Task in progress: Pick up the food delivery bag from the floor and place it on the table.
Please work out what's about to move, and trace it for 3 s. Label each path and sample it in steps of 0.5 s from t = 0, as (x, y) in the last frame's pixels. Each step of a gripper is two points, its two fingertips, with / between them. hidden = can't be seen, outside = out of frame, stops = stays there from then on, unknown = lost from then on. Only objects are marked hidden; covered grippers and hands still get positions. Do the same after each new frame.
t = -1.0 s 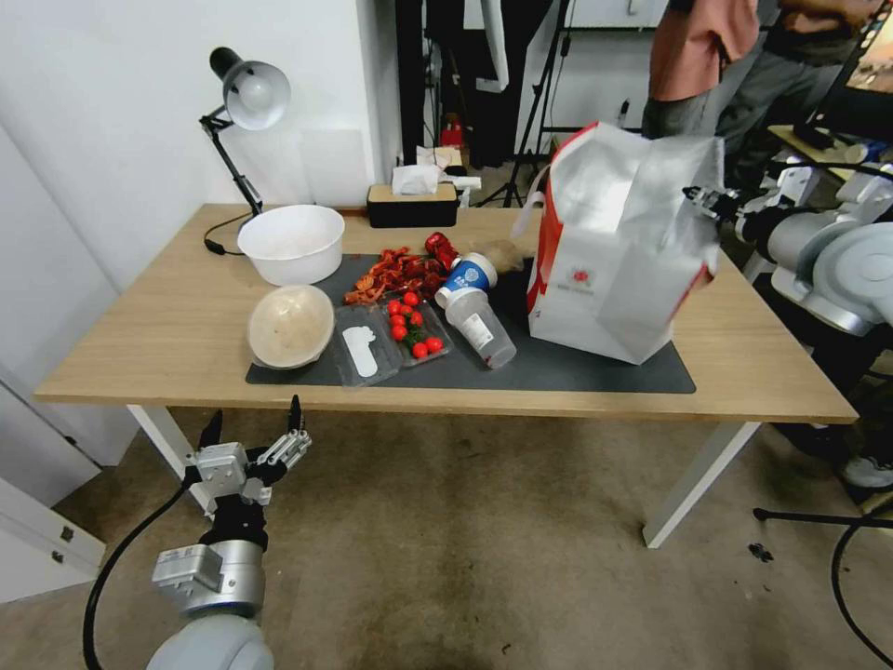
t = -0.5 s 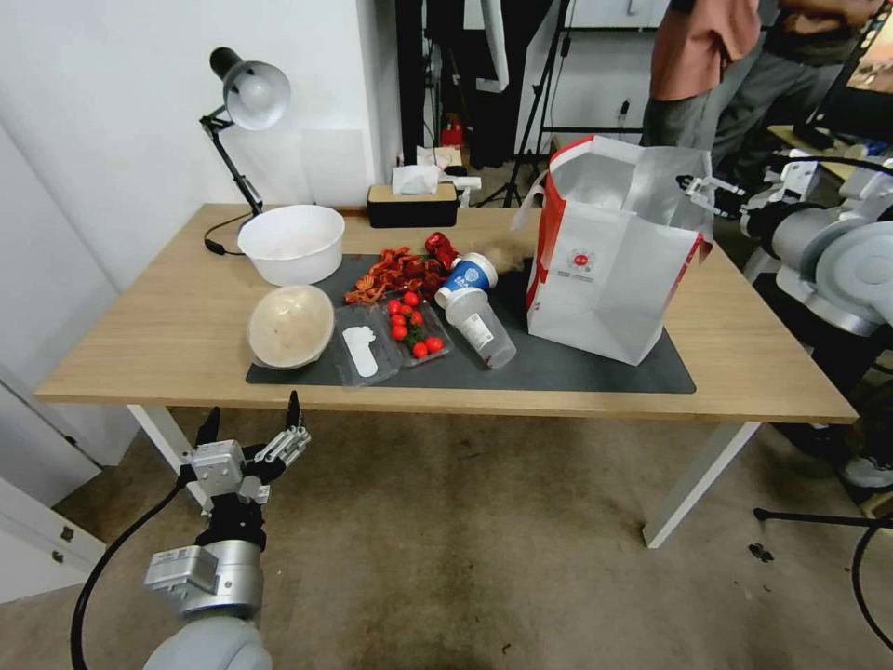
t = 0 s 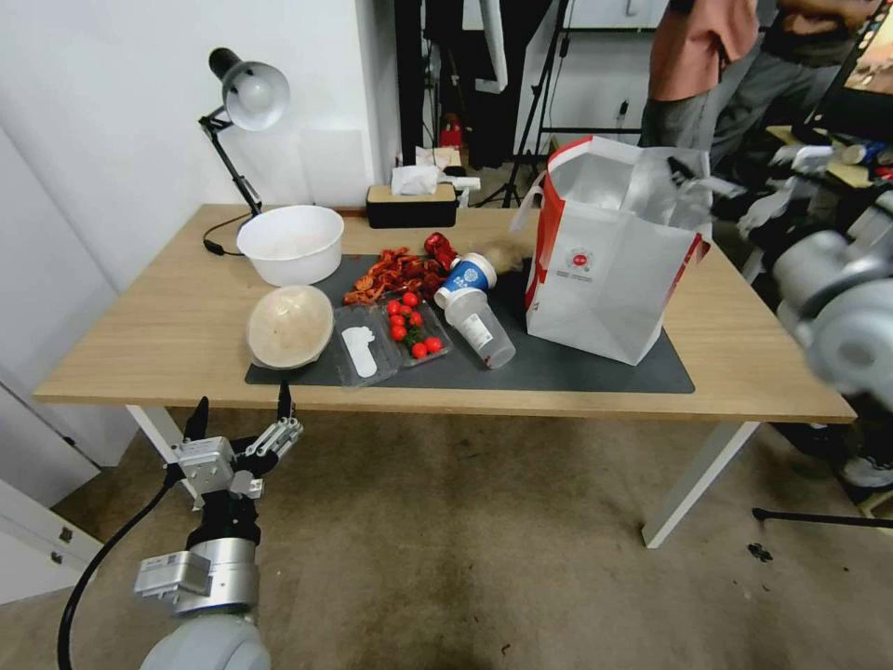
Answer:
robot's left gripper: (210, 397)/(286, 380) (203, 396)/(282, 384) (219, 401)/(294, 395) (233, 416)/(305, 412) (241, 423)/(311, 419) stops
robot's right gripper: (737, 159)/(670, 159) (691, 207)/(618, 226) (705, 352)/(633, 357) (686, 409)/(620, 406) (674, 421)/(611, 418) (668, 429)/(605, 428) (668, 428)/(605, 428)

